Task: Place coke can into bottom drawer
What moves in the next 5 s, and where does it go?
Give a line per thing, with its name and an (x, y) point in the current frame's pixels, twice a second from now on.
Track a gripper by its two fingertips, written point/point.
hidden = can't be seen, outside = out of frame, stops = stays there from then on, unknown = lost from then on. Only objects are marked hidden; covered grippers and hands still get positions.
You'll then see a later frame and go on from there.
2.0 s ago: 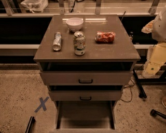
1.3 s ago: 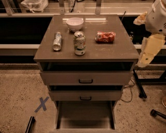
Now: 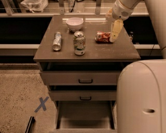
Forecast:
red coke can: (105, 37) (105, 37) (105, 37) (105, 38) (106, 38) (109, 37) (114, 34) (131, 25) (139, 25) (134, 30) (127, 40)
robot gripper with yellow fingers: (112, 41)/(106, 16) (110, 41)/(106, 17) (107, 44)/(104, 22) (104, 43)/(102, 29) (105, 42)/(103, 32) (108, 40)/(106, 31) (114, 36)/(111, 28) (131, 29)/(131, 15) (140, 30)/(140, 14) (134, 35)/(134, 20) (126, 45)/(127, 30)

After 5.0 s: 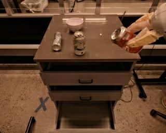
red coke can: (127, 40) (115, 51) (107, 70) (102, 77) (98, 95) (95, 111) (94, 112) (102, 111) (104, 113) (105, 117) (101, 117)
robot gripper with yellow fingers: (126, 45)/(127, 30) (114, 56)/(116, 40) (105, 75)/(106, 62) (100, 81)/(101, 68) (96, 99)/(97, 88) (92, 114)/(94, 103) (92, 116)/(93, 105) (100, 113)/(101, 105) (103, 116)/(104, 107) (104, 120)/(105, 111) (99, 119)/(100, 111)

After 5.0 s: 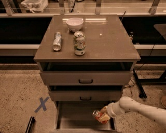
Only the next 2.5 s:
red coke can: (101, 117) (99, 117) (98, 118) (97, 118) (96, 116) (93, 118)
robot gripper with yellow fingers: (99, 119)/(100, 111) (98, 119)/(99, 111) (96, 119)/(98, 112) (96, 119)/(97, 112) (95, 118)/(96, 110) (96, 124)/(99, 106)

